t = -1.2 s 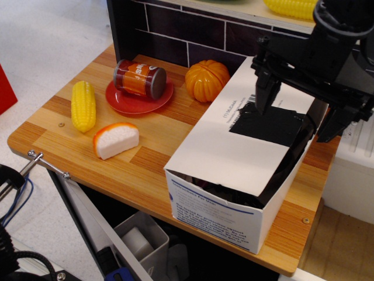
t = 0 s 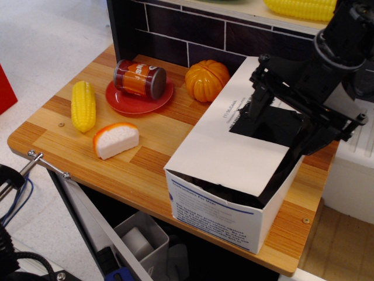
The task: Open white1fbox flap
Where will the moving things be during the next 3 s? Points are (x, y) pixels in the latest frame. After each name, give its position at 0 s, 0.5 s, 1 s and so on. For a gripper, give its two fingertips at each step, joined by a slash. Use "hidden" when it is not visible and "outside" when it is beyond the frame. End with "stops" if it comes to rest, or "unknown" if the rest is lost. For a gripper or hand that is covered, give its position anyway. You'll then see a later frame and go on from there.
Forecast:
white box flap with black tape: (245, 126) (242, 124) (226, 114) (210, 104) (195, 96) (182, 90) (169, 85)
black robot gripper: (252, 121)/(305, 155) (238, 112)/(286, 149) (215, 78)/(260, 120) (192, 45)/(234, 91) (165, 29)/(204, 76) (131, 40)/(167, 82) (97, 52)/(130, 88)

